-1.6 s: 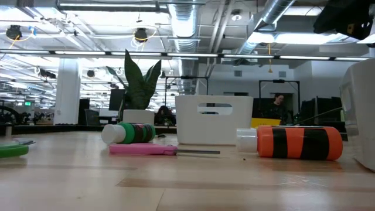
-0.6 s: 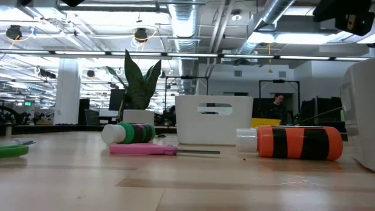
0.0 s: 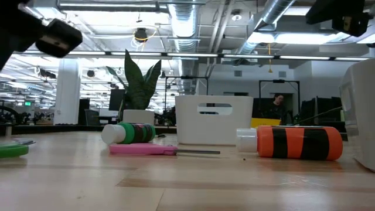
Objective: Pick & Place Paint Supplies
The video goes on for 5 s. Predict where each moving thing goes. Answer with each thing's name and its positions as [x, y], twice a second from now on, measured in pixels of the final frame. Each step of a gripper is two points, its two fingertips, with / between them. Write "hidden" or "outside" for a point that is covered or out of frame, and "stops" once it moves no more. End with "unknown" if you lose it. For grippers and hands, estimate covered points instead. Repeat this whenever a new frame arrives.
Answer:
green-handled scissors: [5, 151] [5, 151] [5, 151] [6, 150] [6, 149] [11, 148] [47, 137] [91, 90] [178, 66] [212, 60] [213, 79]
robot's left gripper: outside outside outside outside outside outside [37, 146]/[36, 146] [105, 80]/[105, 80] [221, 35]/[221, 35] [223, 47]/[223, 47] [230, 71]/[230, 71]
robot's right gripper: [308, 20]/[308, 24] [304, 23]/[304, 27] [305, 25]/[305, 29] [304, 26]/[305, 30] [304, 26]/[304, 30] [304, 26]/[305, 30] [305, 26]/[306, 30] [311, 22]/[311, 26] [319, 16]/[318, 20] stops

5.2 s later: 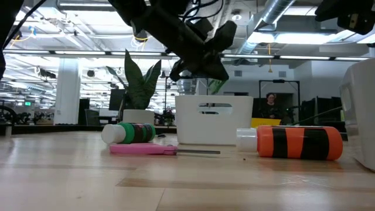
robot's left gripper: [228, 78]/[228, 78] [220, 89]/[220, 89] [222, 97]/[222, 97] [220, 98]/[221, 98] [226, 89]/[228, 87] [234, 11]/[236, 7] [200, 29]/[201, 24] [105, 34]/[105, 25] [128, 91]/[138, 89] [113, 117]/[125, 121] [105, 134]/[115, 139]
robot's right gripper: [318, 17]/[318, 21] [318, 16]/[317, 20] [317, 16]/[317, 20] [317, 16]/[317, 20] [318, 16]/[317, 20] [319, 15]/[319, 19] [319, 12]/[319, 17] [322, 10]/[322, 15] [322, 10]/[322, 15] [326, 10]/[325, 14] [326, 10]/[325, 15]

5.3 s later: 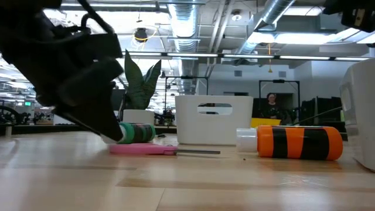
green paint bottle with white cap: [129, 133] [131, 133] [131, 133] [129, 133] [121, 130] [106, 121] [136, 30] hidden hidden hidden hidden
robot's left gripper: [107, 138]/[119, 141] [104, 125]/[114, 124] [137, 115]/[152, 111] [131, 125]/[147, 121] [129, 143]/[146, 141] [126, 142]/[138, 140] [149, 58]/[161, 46] [197, 8]/outside outside outside outside
robot's right gripper: [328, 9]/[327, 13] [325, 9]/[324, 14] [325, 9]/[324, 14] [322, 10]/[322, 14] [323, 10]/[322, 15] [324, 9]/[324, 14] outside outside outside outside outside

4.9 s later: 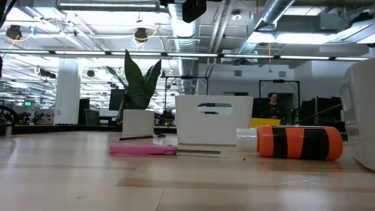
green paint bottle with white cap: hidden hidden hidden hidden hidden [253, 26] [257, 58] [252, 71] [254, 87] [257, 102] [260, 113]
robot's left gripper: outside outside outside outside outside outside outside outside outside outside [159, 2]/outside
robot's right gripper: outside outside outside outside outside [257, 12]/[260, 16] [244, 49]/[248, 50] [246, 63]/[250, 65] [249, 82]/[253, 83] [254, 92]/[258, 93] [250, 102]/[255, 103]

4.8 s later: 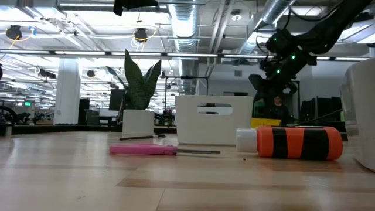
green paint bottle with white cap: [260, 110] [260, 117] [259, 119] stops
robot's right gripper: [254, 99]/[259, 100] [249, 105]/[253, 106] [252, 106]/[256, 107] [255, 111]/[259, 111] [256, 108]/[260, 109] [253, 111]/[258, 111] [253, 111]/[258, 111] [251, 100]/[260, 102] [261, 87]/[268, 90] [266, 79]/[272, 83] [266, 79]/[272, 83]

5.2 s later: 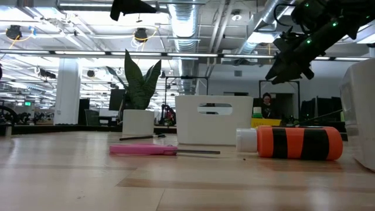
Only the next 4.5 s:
robot's left gripper: [158, 9]/outside [135, 30]/[142, 9] [115, 63]/[122, 42] [111, 72]/[118, 53] [109, 82]/[116, 73] [105, 100]/[109, 97] [100, 114]/[98, 111] [115, 123]/[116, 123] [128, 132]/[133, 133] [118, 146]/[120, 146]

